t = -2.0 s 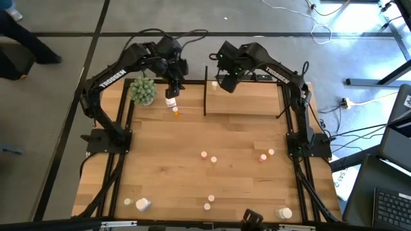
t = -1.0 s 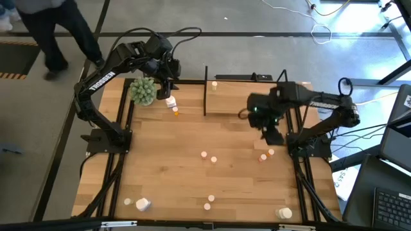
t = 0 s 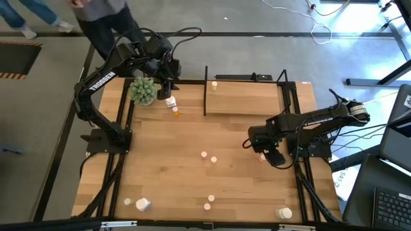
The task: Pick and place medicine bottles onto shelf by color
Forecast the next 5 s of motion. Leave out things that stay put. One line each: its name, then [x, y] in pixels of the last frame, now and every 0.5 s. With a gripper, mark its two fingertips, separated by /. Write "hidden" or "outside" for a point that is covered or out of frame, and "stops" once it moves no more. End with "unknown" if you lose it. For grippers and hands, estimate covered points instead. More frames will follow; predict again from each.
robot's right gripper: [266, 158]/[262, 151] [266, 160]/[263, 153] [265, 160]/[262, 153] [265, 161]/[262, 154] [265, 161]/[261, 154] [266, 163]/[262, 156] [265, 162]/[261, 155] [264, 161]/[261, 154] [260, 160]/[259, 155] [255, 156]/[255, 151] [241, 122]/[243, 119]

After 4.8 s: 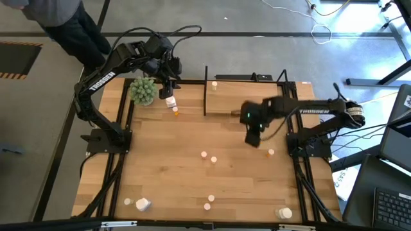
robot's right gripper: [246, 138]/[248, 134] [234, 104]/[236, 101] [230, 89]/[232, 86] [228, 88]/[231, 85] [226, 87]/[229, 84] [226, 87]/[228, 84] [226, 89]/[228, 86] [225, 88]/[227, 85] stops

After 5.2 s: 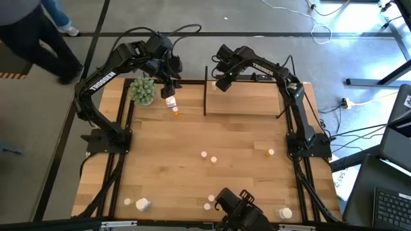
robot's left gripper: [181, 79]/[182, 87] [178, 81]/[179, 89] [170, 87]/[172, 94] [161, 94]/[163, 101] [167, 113]/[170, 119] [163, 118]/[167, 123] [165, 118]/[169, 124] [167, 115]/[171, 121] [170, 114]/[174, 119] [173, 114]/[177, 119] [174, 112]/[178, 117]
robot's right gripper: [225, 87]/[229, 82] [225, 82]/[229, 78] [227, 73]/[231, 67] [229, 73]/[233, 66] [228, 71]/[231, 63] stops

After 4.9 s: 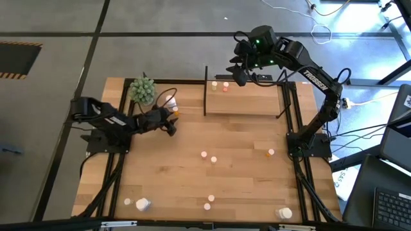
yellow-orange medicine bottle with white cap: [175, 111] [176, 111] [177, 111] [177, 111] [178, 112] [181, 114] [182, 112] [183, 105] [187, 109] stops
robot's left gripper: [175, 113]/[179, 118] [177, 110]/[181, 115] [178, 111]/[182, 116] [179, 110]/[183, 114] [180, 112]/[182, 113] [186, 114]/[187, 116] [184, 112]/[185, 115] [186, 106]/[186, 109] [190, 110]/[190, 113] stops
robot's right gripper: [226, 69]/[230, 62] [226, 69]/[230, 62] [227, 69]/[230, 62] [227, 69]/[230, 62] [227, 70]/[231, 63] [226, 77]/[226, 69] [219, 89]/[216, 80] [205, 99]/[201, 91] [195, 108]/[190, 99] [191, 112]/[186, 104] [190, 114]/[185, 107]

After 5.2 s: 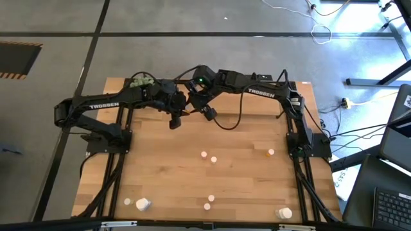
yellow-orange medicine bottle with white cap: [187, 110] [187, 110] [187, 110] [188, 110] [192, 109] [203, 97] [224, 84] [237, 84] [239, 85] hidden hidden
robot's left gripper: [190, 110]/[190, 113] [189, 110]/[190, 113] [189, 108]/[190, 113] [189, 109]/[190, 115] [188, 109]/[189, 115] [183, 106]/[184, 111] [182, 104]/[183, 110] stops
robot's right gripper: [189, 113]/[185, 107] [188, 112]/[185, 107] [188, 112]/[185, 107] [189, 112]/[186, 107] [192, 110]/[190, 105] [203, 98]/[202, 93] [225, 84]/[225, 79] [238, 85]/[238, 82] [240, 82]/[242, 79] [241, 84]/[244, 81] [238, 86]/[240, 83]

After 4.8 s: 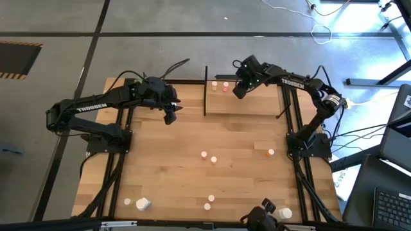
robot's left gripper: [181, 102]/[183, 107] [181, 102]/[183, 107] [181, 102]/[183, 107] [181, 102]/[183, 107] [181, 102]/[183, 107] [181, 102]/[183, 107] [181, 102]/[183, 107] [179, 102]/[181, 107] [168, 106]/[170, 111] [165, 111]/[168, 116] [161, 107]/[165, 111]
robot's right gripper: [238, 87]/[241, 84] [238, 86]/[241, 83] [238, 88]/[241, 85] [238, 88]/[241, 84] [238, 88]/[241, 84] [238, 88]/[241, 85] [238, 89]/[242, 84] [239, 83]/[244, 78] [237, 80]/[241, 74] [232, 81]/[236, 73] [228, 91]/[229, 83]

